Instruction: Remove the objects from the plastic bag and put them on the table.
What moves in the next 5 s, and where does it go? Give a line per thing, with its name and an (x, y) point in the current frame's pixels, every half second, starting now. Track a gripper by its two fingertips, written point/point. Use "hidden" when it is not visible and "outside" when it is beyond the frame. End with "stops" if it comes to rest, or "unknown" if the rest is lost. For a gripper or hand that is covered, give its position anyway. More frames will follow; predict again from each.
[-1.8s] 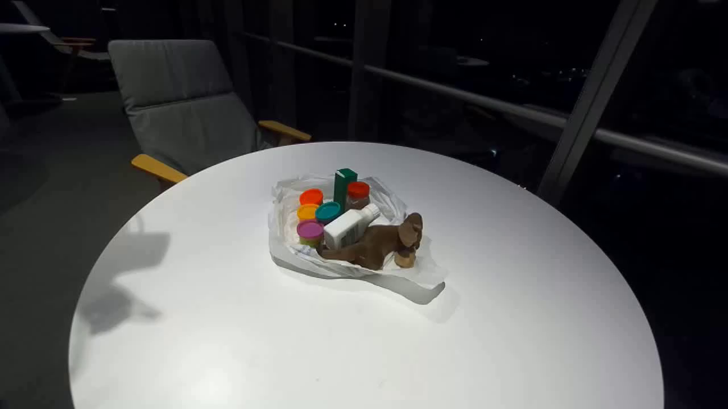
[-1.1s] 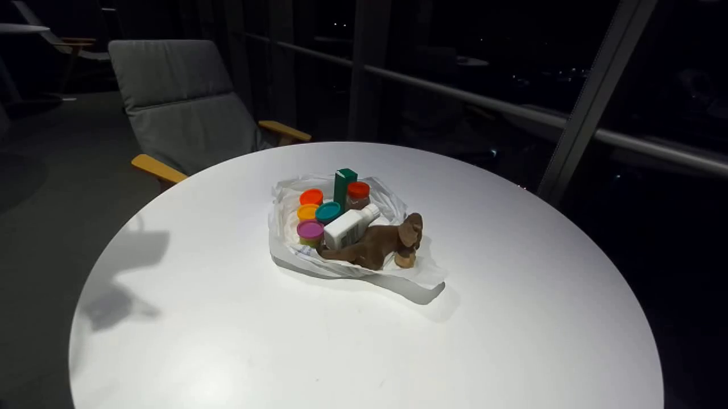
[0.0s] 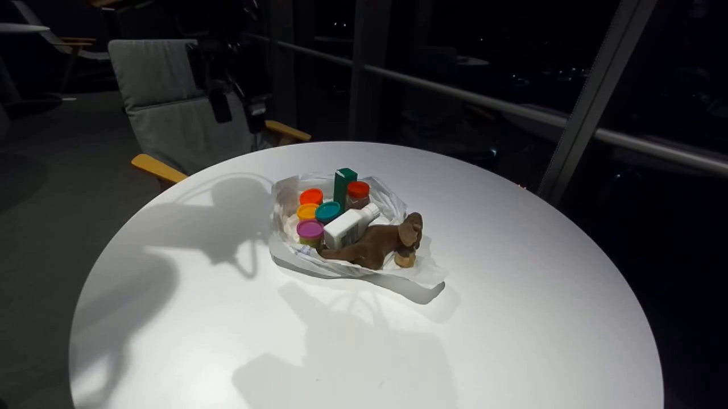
green box: (345, 192) (345, 192) (345, 192) (345, 192) (345, 189) (346, 177) (348, 165) (303, 130) (237, 146) (212, 185) (219, 209)
gripper: (260, 131)/(227, 121) (303, 152)/(275, 143) (341, 166)/(315, 157) (349, 176)/(323, 166) (349, 182)/(330, 176) (348, 178)/(338, 175) (351, 157)/(341, 154) (317, 99)/(306, 96) (218, 119)/(208, 117) (207, 174)/(198, 172) (216, 187)/(209, 184)

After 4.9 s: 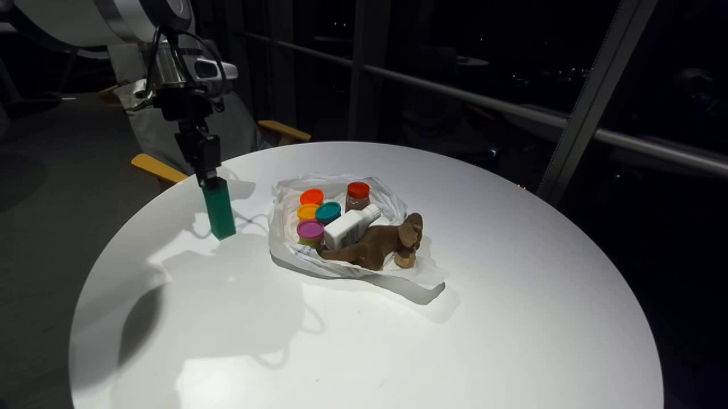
spice jar with red lid: (357, 202) (357, 202) (357, 202) (357, 202) (357, 202) (357, 202) (357, 202) (358, 197) (363, 173) (367, 198) (369, 256)
gripper: (215, 187)/(208, 184) (227, 187)/(217, 180) (248, 162)/(232, 151) (317, 177)/(301, 164) (353, 179)/(337, 163) (346, 195)/(333, 176) (357, 202)/(344, 184) (358, 201)/(352, 191) (364, 173)/(357, 164) (383, 155)/(375, 146) (382, 240)/(379, 220)

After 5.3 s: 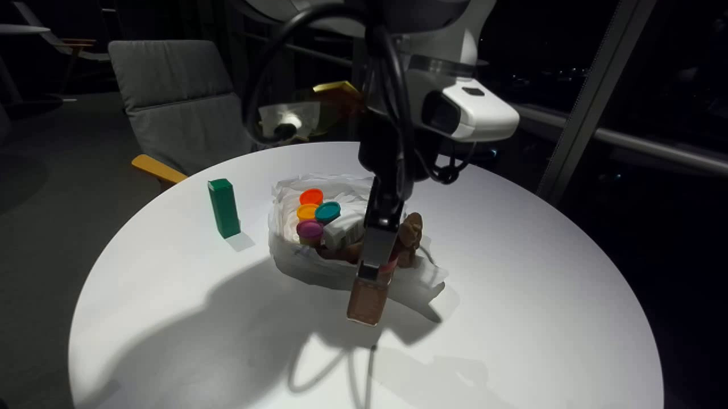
spice jar with red lid: (371, 287) (366, 312) (363, 325) (359, 323) stops
gripper: (369, 278)/(372, 254) (360, 308)/(370, 283) (357, 319)/(368, 295) (358, 316)/(373, 275) (358, 230)/(357, 198) (316, 185)/(303, 169) (340, 187)/(317, 174) (353, 195)/(325, 180) (363, 216)/(332, 199) (376, 221)/(344, 204) (372, 221)/(352, 209)

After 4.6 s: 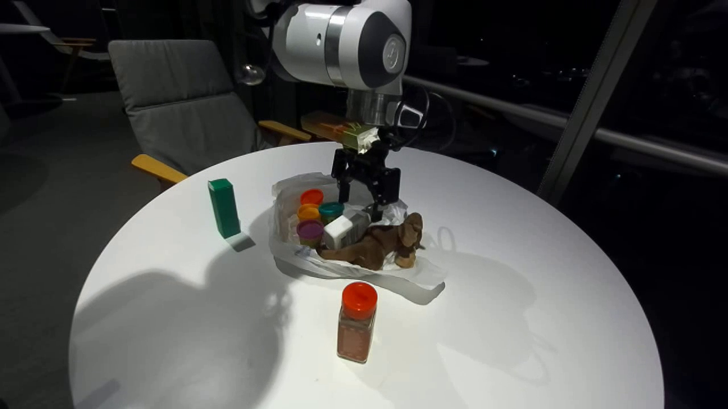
white bottle: (349, 228) (347, 229) (350, 228) (360, 224) (371, 220) stops
green tub with teal lid: (331, 216) (337, 212) (341, 208) stops
gripper: (376, 222)/(345, 204) (371, 220)/(355, 211) (370, 223)/(359, 217) (389, 200)/(378, 194) (388, 164)/(378, 156) (340, 164)/(331, 157) (312, 170)/(291, 153) (320, 173)/(297, 152) (332, 185)/(322, 161) (350, 211)/(348, 187) (370, 216)/(369, 194)

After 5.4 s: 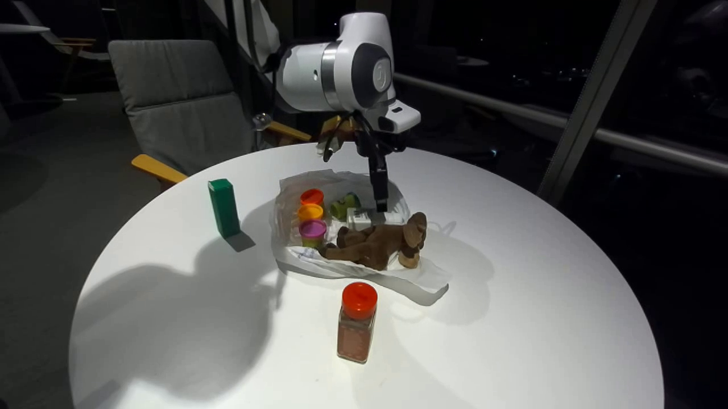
white bottle: (372, 222) (372, 222) (372, 222) (371, 220) (371, 214) (373, 196) (389, 199) (406, 207) (429, 251) (434, 276) (445, 320)
gripper: (383, 211)/(380, 191) (380, 216)/(374, 197) (387, 229)/(376, 210) (391, 225)/(383, 214) (392, 217)/(387, 210) (397, 195)/(392, 187) (415, 193)/(410, 186) (431, 191)/(429, 183) (451, 232)/(450, 224) (454, 257)/(454, 249) (436, 260)/(436, 241)

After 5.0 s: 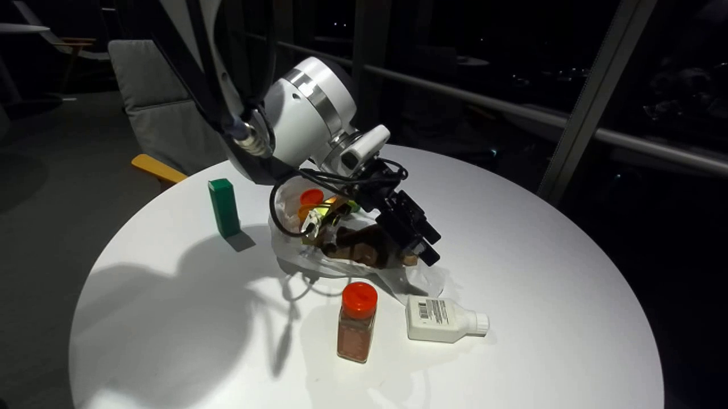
green tub with teal lid: (345, 204) (345, 204) (345, 204) (345, 204) (345, 204) (345, 204) (345, 204) (345, 204) (346, 205) (353, 204) (364, 199)
gripper: (436, 260)/(436, 241) (413, 193)/(411, 175) (364, 176)/(361, 158) (334, 195)/(323, 176) (337, 199)/(319, 179) (362, 206)/(339, 188) (355, 212)/(332, 195) (356, 210)/(333, 194) (358, 213)/(340, 200) (361, 211)/(350, 202) (374, 200)/(364, 191)

